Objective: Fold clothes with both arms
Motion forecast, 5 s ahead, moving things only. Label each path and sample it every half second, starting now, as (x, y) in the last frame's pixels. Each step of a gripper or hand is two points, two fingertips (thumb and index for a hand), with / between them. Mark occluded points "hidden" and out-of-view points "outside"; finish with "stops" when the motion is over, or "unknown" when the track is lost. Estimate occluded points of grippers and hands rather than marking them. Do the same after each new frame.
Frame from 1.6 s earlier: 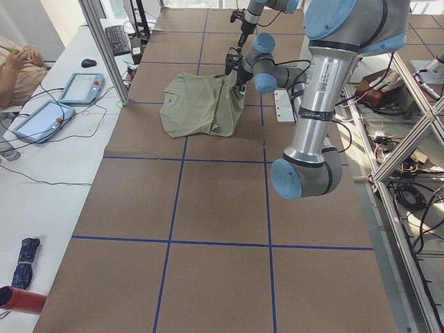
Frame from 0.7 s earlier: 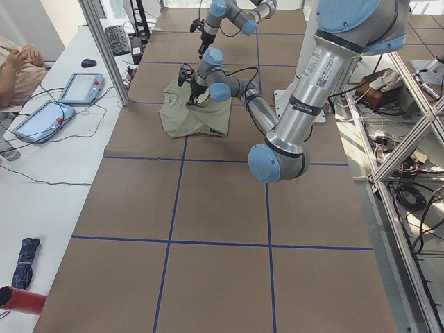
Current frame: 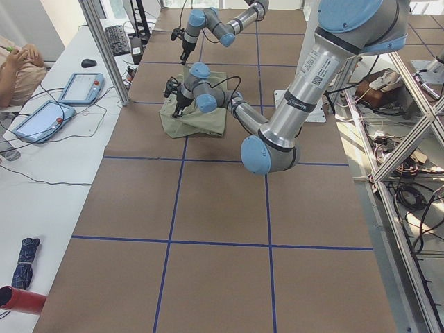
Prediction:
olive green shirt: (194, 105) (194, 105) (194, 105) (194, 105) (194, 105) (194, 105) (194, 105) (193, 106) (187, 113) (182, 119) (177, 122)
robot's left gripper: (174, 117)/(174, 117) (170, 124)/(170, 124) (169, 126)/(171, 121) (183, 124)/(190, 111) (209, 132)/(212, 118) (216, 138)/(217, 127) (217, 136)/(217, 129) (219, 131)/(219, 130) (197, 136)/(197, 136) (152, 151)/(153, 151) (130, 149)/(130, 148)

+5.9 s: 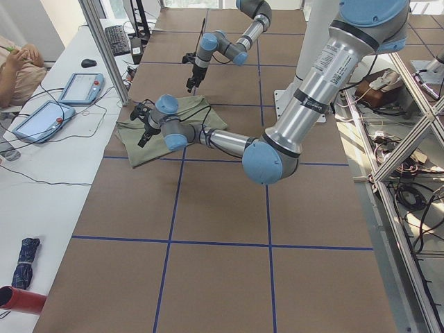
olive green shirt: (169, 129) (169, 129) (169, 129) (169, 129) (169, 128) (186, 119) (208, 107) stops
hand on the left: (16, 51)/(26, 51) (15, 50)/(25, 50) (15, 49)/(24, 49) (15, 49)/(24, 49) outside outside outside outside (9, 54)/(14, 52) (20, 54)/(30, 52) (21, 55)/(32, 54)
robot's right gripper: (189, 92)/(196, 87) (193, 97)/(199, 92) (195, 99)/(200, 94) (196, 98)/(198, 96) (198, 96)/(198, 96) (216, 85)/(216, 85) (239, 80)/(239, 80) (247, 83)/(248, 81) (244, 84)/(244, 75) (243, 92)/(240, 81) (243, 95)/(240, 88)

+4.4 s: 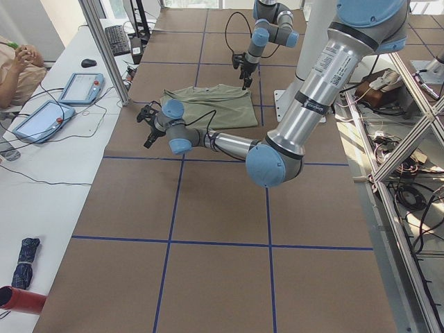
robot's right gripper: (243, 90)/(241, 79) (243, 95)/(239, 87) (243, 96)/(240, 91) (242, 94)/(242, 94) (241, 91)/(241, 91) (242, 93)/(240, 89) (244, 100)/(241, 91) (245, 99)/(242, 92) (244, 97)/(241, 91) (242, 93)/(242, 93) (243, 83)/(243, 83)

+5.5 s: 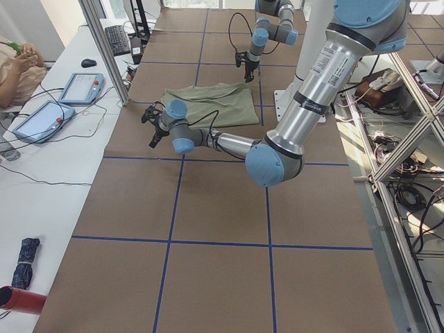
robot's left gripper: (153, 145)/(161, 132) (153, 145)/(162, 131) (155, 146)/(163, 133) (157, 147)/(165, 133) (157, 147)/(165, 133) (157, 147)/(165, 133) (157, 147)/(166, 133) (157, 147)/(166, 133) (161, 140)/(169, 126) (197, 127)/(200, 111) (239, 118)/(236, 103)
robot's right gripper: (246, 83)/(246, 80) (234, 88)/(232, 78) (221, 94)/(220, 83) (212, 101)/(212, 94) (211, 100)/(211, 98) (209, 96)/(209, 96) (208, 84)/(208, 84) (210, 84)/(209, 80) (209, 81)/(209, 73) (218, 68)/(221, 64) (224, 68)/(228, 67)

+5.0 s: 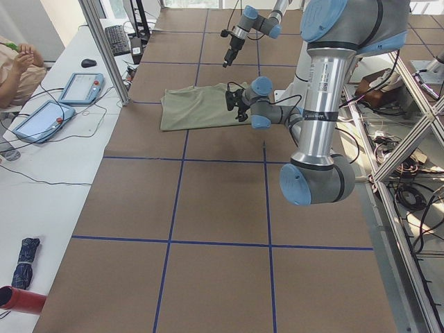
hand on the right: (20, 52)/(19, 47) (20, 52)/(19, 47) (20, 52)/(19, 47) (20, 52)/(19, 47) (20, 52)/(18, 47) (19, 52)/(18, 47) (13, 47)/(10, 42) (7, 43)/(2, 37) (8, 43)/(2, 39) (6, 40)/(1, 35) (5, 37)/(0, 32)
robot's left gripper: (236, 118)/(234, 103) (251, 121)/(247, 110) (254, 122)/(249, 111) (255, 123)/(250, 112) (257, 122)/(252, 111) (257, 123)/(253, 112) (257, 122)/(253, 112) (256, 119)/(254, 115) (255, 116)/(254, 116) stops
robot's right gripper: (224, 68)/(228, 66) (224, 68)/(229, 67) (224, 68)/(229, 67) (225, 69)/(229, 67) (225, 69)/(230, 68) (226, 70)/(230, 68) (226, 70)/(230, 69) (227, 71)/(232, 70) (231, 79)/(238, 76) (239, 87)/(246, 83) (241, 91)/(248, 87)

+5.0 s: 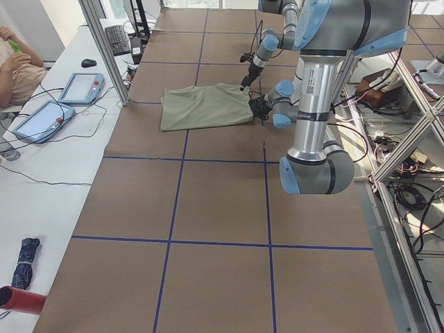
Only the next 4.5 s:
olive green shirt: (207, 107) (207, 107) (207, 107) (207, 107) (208, 107) (211, 105) (214, 104) (218, 106) stops
small green tool: (14, 46) (12, 46) (11, 46) (10, 46) (10, 46) (10, 46) (9, 47) (8, 47) (6, 48) (4, 49)
hand on the left: (16, 54)/(28, 55) (14, 54)/(24, 54) (12, 54)/(21, 53) (10, 53)/(20, 53) (10, 53)/(20, 53) (10, 54)/(19, 54) (10, 54)/(19, 54) stops
robot's left gripper: (254, 115)/(254, 115) (254, 115)/(254, 115) (254, 115)/(254, 115) (254, 115)/(254, 115) (254, 115)/(254, 114) (254, 112)/(254, 111) (264, 88)/(264, 88) (259, 82)/(259, 81) (227, 94)/(227, 94) (211, 109)/(211, 109)
robot's right gripper: (241, 91)/(248, 87) (241, 93)/(247, 89) (240, 94)/(247, 89) (241, 94)/(246, 90) (242, 94)/(244, 92) (243, 91)/(243, 90) (251, 70)/(252, 70) (249, 66)/(249, 66) (228, 75)/(228, 75) (214, 83)/(215, 83)

